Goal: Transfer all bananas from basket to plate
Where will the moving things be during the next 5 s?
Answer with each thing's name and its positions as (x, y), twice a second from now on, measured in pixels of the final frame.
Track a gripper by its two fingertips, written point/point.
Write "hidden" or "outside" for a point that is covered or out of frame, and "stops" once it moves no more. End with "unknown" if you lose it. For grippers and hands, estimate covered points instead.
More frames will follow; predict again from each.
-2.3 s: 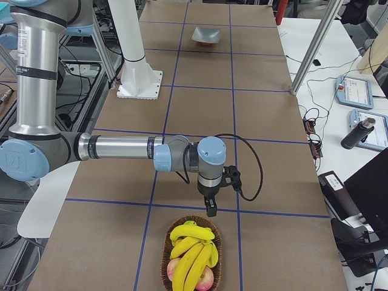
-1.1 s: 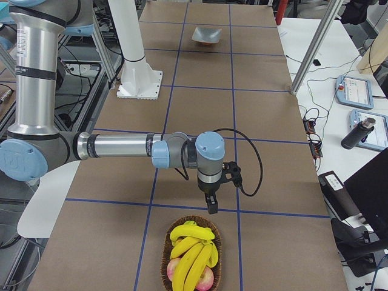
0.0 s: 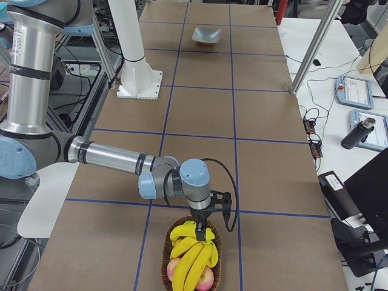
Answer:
curved yellow banana: (191, 232) (191, 232) (191, 232) (190, 233) (191, 231) (193, 216) (205, 183) (225, 146) (230, 117) (232, 90) (233, 62)
robot's left gripper: outside outside outside outside outside outside outside outside outside outside (230, 10)/(224, 9)
robot's right gripper: (206, 217)/(204, 238) (203, 221)/(199, 242) (201, 224)/(196, 243) (198, 234)/(195, 248) (202, 231)/(201, 240) (204, 216)/(203, 225) (213, 183)/(213, 192) (235, 146)/(235, 154) (248, 106)/(247, 113) (248, 77)/(245, 84) (243, 64)/(239, 70)

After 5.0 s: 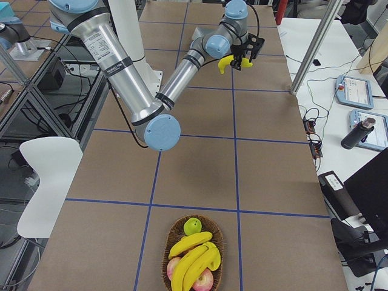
curved yellow banana: (233, 62) (229, 55) (225, 49) (221, 43) (216, 41) (211, 38) (208, 36) (206, 34) stops
robot's left gripper: (230, 10)/(224, 9) (225, 26)/(220, 25) (220, 34)/(213, 32) (214, 38)/(207, 35) (208, 39)/(200, 34) (208, 38)/(199, 33) (206, 39)/(197, 33) (204, 40)/(197, 36) stops
robot's right gripper: (243, 64)/(239, 70) (235, 56)/(231, 61) (232, 52)/(228, 56) (230, 46)/(226, 50) (228, 41)/(225, 47) (220, 39)/(218, 45) (214, 36)/(212, 42) (213, 33)/(211, 40) (212, 32)/(211, 39) (216, 28)/(213, 43) (226, 42)/(223, 57)

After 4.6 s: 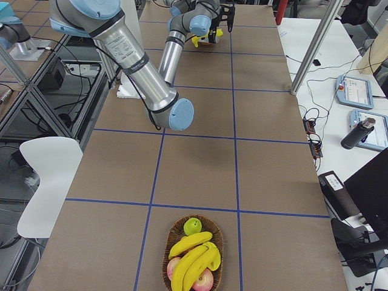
curved yellow banana: (206, 35) (207, 31) (208, 28) (207, 26) (205, 25) (206, 28) (208, 33) (208, 35) (206, 35) stops
robot's left gripper: (202, 41)/(198, 39) (200, 40)/(197, 38) (204, 35)/(201, 34) (203, 31)/(201, 31) (201, 30)/(199, 31) (203, 32)/(201, 34) (204, 33)/(202, 36) (207, 30)/(202, 35) (208, 28)/(203, 32) stops
robot's right gripper: (217, 28)/(214, 43) (228, 46)/(225, 61) (243, 80)/(243, 94) (244, 108)/(248, 123) (238, 132)/(244, 148) (223, 159)/(231, 176) (211, 185)/(219, 205) (206, 194)/(215, 214) (198, 211)/(208, 232) (183, 229)/(188, 251) (181, 239)/(185, 258)

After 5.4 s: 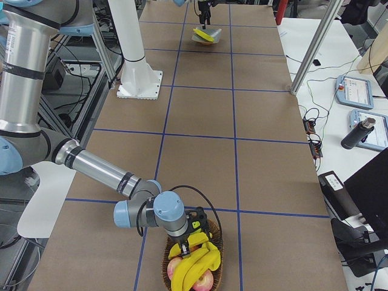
straighter yellow banana: (189, 242) (189, 243) (189, 243) (191, 240) (194, 233) (204, 218) (215, 194) (226, 156) (237, 118) (240, 89) (234, 71)
robot's left gripper: (208, 27)/(204, 32) (208, 28)/(204, 32) (209, 28)/(204, 32) (209, 28)/(204, 32) (208, 27)/(204, 32) (209, 28)/(204, 32) (211, 29)/(206, 32) (215, 31)/(211, 33) (216, 32)/(212, 31) (213, 31)/(213, 27) (213, 31)/(216, 25)
robot's right gripper: (183, 237)/(188, 253) (183, 236)/(187, 252) (182, 239)/(187, 252) (183, 240)/(187, 250) (187, 233)/(191, 242) (194, 219)/(198, 229) (211, 190)/(215, 199) (230, 155)/(235, 163) (235, 117)/(239, 125) (232, 86)/(235, 94) (229, 66)/(231, 74)

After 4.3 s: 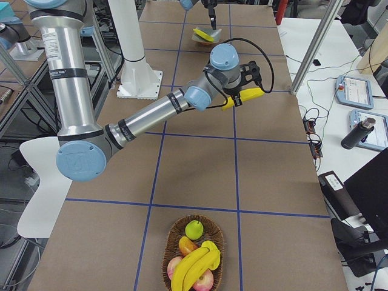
straighter yellow banana: (243, 97) (237, 79) (230, 61) (224, 44) (217, 39) (210, 34) (208, 32) stops
robot's left gripper: (214, 32)/(213, 28) (213, 30)/(215, 25) (213, 33)/(216, 26) (214, 33)/(218, 26) (215, 33)/(220, 26) (216, 34)/(221, 27) (216, 37)/(220, 30) (216, 38)/(219, 33) stops
robot's right gripper: (235, 96)/(238, 104) (230, 75)/(233, 83) (224, 57)/(226, 65) (215, 44)/(217, 52) (207, 39)/(209, 46) (199, 35)/(201, 42) (197, 33)/(199, 41) (197, 33)/(199, 40) (197, 33)/(199, 40) (197, 29)/(199, 38) (197, 26)/(202, 42)

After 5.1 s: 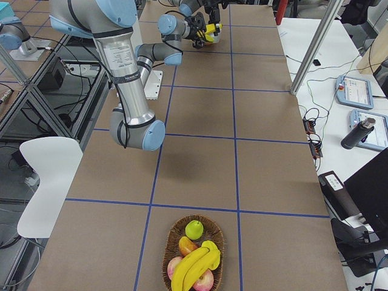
robot's left gripper: (216, 37)/(217, 34) (216, 37)/(217, 34) (215, 38)/(216, 36) (215, 37)/(216, 37) (218, 33)/(218, 34) (221, 27)/(221, 29) (219, 24)/(220, 27) (217, 28)/(218, 31) (217, 25)/(218, 32) stops
robot's right gripper: (199, 28)/(204, 44) (217, 44)/(220, 60) (233, 74)/(237, 90) (238, 106)/(245, 122) (239, 130)/(247, 146) (241, 153)/(251, 170) (238, 168)/(250, 187) (236, 177)/(248, 196) (235, 180)/(247, 199) (230, 196)/(242, 216) (207, 226)/(220, 247)

